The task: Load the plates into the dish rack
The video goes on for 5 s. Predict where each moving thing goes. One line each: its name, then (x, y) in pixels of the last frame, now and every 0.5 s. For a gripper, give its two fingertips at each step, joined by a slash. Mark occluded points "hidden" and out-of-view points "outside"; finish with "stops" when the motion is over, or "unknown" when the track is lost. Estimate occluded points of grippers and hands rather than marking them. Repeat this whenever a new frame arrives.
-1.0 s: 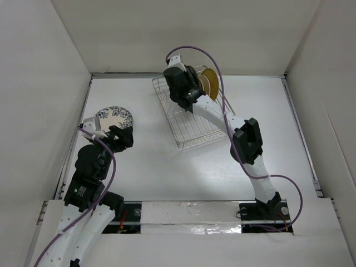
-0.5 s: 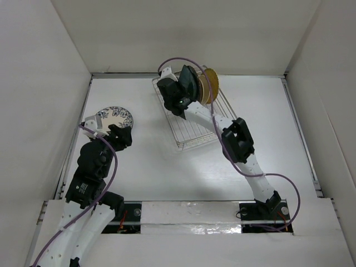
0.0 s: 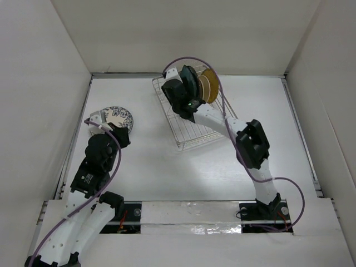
blue floral plate: (112, 125) (112, 125) (112, 125) (112, 125) (115, 120) (121, 128) (120, 127) (127, 112) (135, 113) (142, 112) (154, 106)
robot's left gripper: (125, 128)/(127, 127) (126, 123)/(135, 115) (103, 145)/(107, 133) (107, 143)/(109, 134) (110, 137)/(111, 135) (112, 143)/(112, 141) (110, 142)/(110, 141) (113, 129)/(114, 127) (121, 125)/(122, 124) (123, 125)/(124, 124) (120, 118)/(125, 115)
robot's right gripper: (176, 94)/(187, 89) (181, 107)/(181, 107) (188, 124)/(194, 122) (187, 129)/(192, 126) (188, 128)/(194, 125) (181, 129)/(191, 125) (161, 120)/(174, 115) (153, 103)/(167, 98) (151, 106)/(162, 102) (158, 108)/(159, 107) (170, 106)/(170, 106)

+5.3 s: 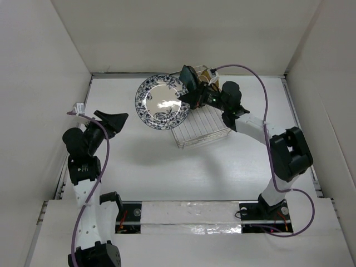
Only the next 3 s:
blue floral plate: (162, 102) (178, 86) (180, 78) (173, 89) (172, 91) (171, 93) (170, 94)
robot's left gripper: (119, 118)/(126, 113) (129, 117)/(133, 116) (138, 121)/(145, 122) (134, 125)/(144, 126) (129, 126)/(143, 126) (125, 125)/(141, 126) (118, 124)/(134, 125)
robot's right gripper: (180, 97)/(180, 97) (195, 84)/(195, 84) (192, 72)/(192, 71) (181, 84)/(181, 84) (170, 90)/(179, 87) (178, 84)/(200, 80) (224, 113)/(242, 112)

